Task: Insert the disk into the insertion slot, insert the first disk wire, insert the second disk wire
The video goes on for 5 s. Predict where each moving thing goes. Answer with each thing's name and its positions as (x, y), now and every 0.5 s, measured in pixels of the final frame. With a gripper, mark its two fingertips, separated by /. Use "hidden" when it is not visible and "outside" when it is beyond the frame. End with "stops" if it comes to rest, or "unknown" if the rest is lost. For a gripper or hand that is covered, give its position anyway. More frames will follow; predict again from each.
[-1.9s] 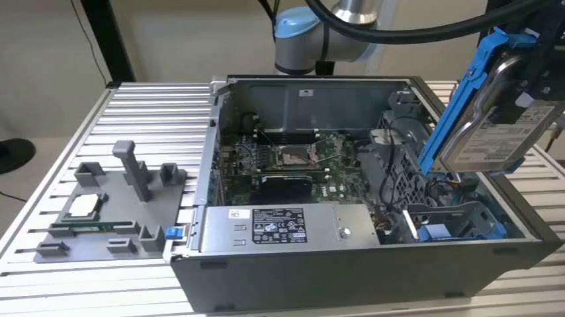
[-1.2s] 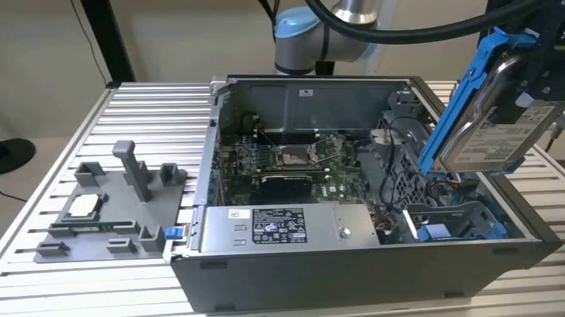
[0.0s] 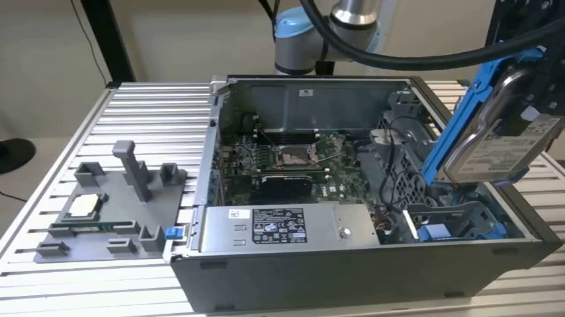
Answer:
hard disk in blue caddy: (500, 121) (501, 127) (501, 130) (501, 132) (500, 133) (499, 135) (495, 138) (494, 143) (492, 147) (489, 153) (485, 159)
gripper: (497, 124)/(497, 124) (498, 132)/(498, 132) (497, 135)/(497, 135) (497, 136)/(497, 136) (497, 136)/(497, 136) (494, 138)/(494, 138) (490, 143)/(490, 143) (488, 146)/(488, 146) (489, 150)/(489, 150) (487, 155)/(487, 155) (482, 161)/(482, 161)

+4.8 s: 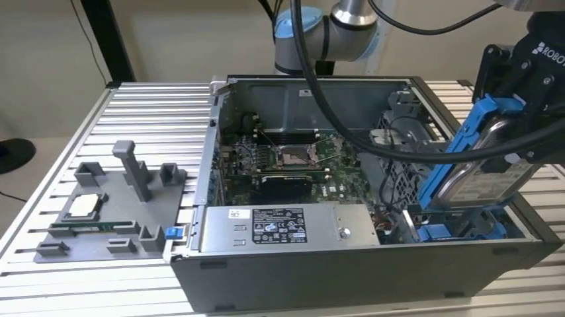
hard disk in blue caddy: (486, 157) (483, 163) (479, 168) (475, 173) (472, 178) (468, 183) (464, 188) (462, 192) (448, 213) stops
gripper: (484, 159)/(484, 159) (480, 164)/(480, 164) (476, 169)/(476, 169) (474, 173)/(474, 173) (471, 177)/(471, 177) (469, 181)/(469, 181) (467, 185)/(467, 185) stops

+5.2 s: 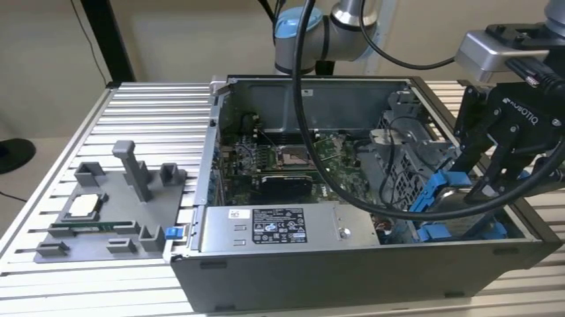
hard disk in blue caddy: (448, 213) (446, 219) (439, 232) stops
gripper: (466, 186)/(466, 186) (453, 154)/(495, 209) (453, 152)/(495, 208) (456, 151)/(498, 207) (462, 151)/(505, 205) stops

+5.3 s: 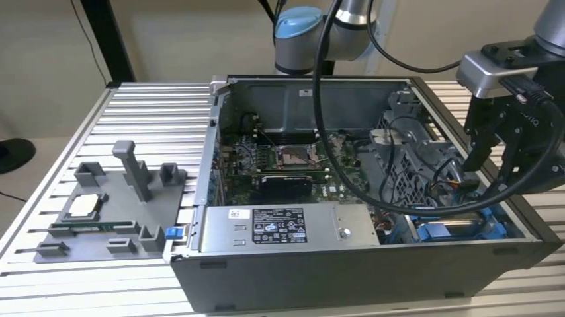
gripper: (466, 151)/(507, 202) (466, 152)/(507, 202) (464, 151)/(504, 201) (459, 151)/(498, 201) (455, 153)/(494, 202) (455, 154)/(493, 202) stops

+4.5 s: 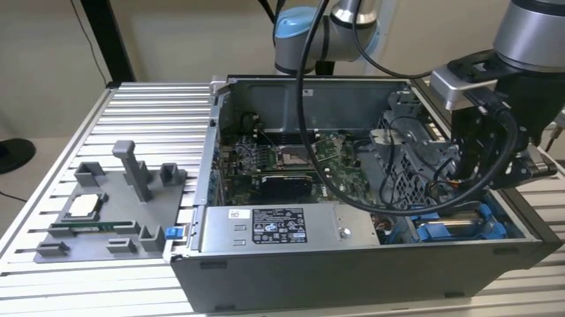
gripper: (453, 155)/(493, 202) (453, 157)/(494, 204) (451, 155)/(491, 201) (450, 155)/(491, 200) (451, 155)/(492, 200) (451, 155)/(492, 200) (466, 182)/(466, 182) stops

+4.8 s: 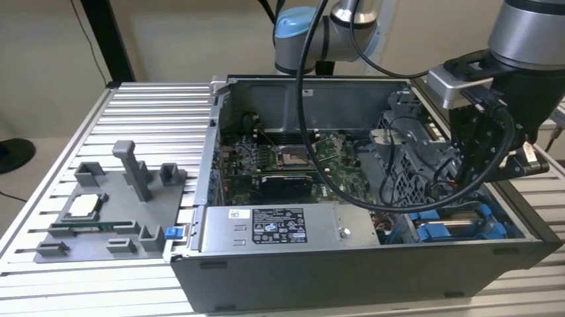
disk wire with black connector: (450, 186) (450, 186) (446, 186) (439, 186) (432, 187) (430, 187) (432, 186) (435, 186) (437, 186) stops
gripper: (466, 183)/(466, 183) (466, 183)/(466, 183) (462, 183)/(462, 183) (453, 184)/(453, 184) (446, 184)/(446, 184) (441, 183)/(441, 183) (442, 181)/(442, 181) (450, 181)/(450, 181) (454, 181)/(454, 181) (455, 181)/(455, 181) (458, 183)/(458, 183)

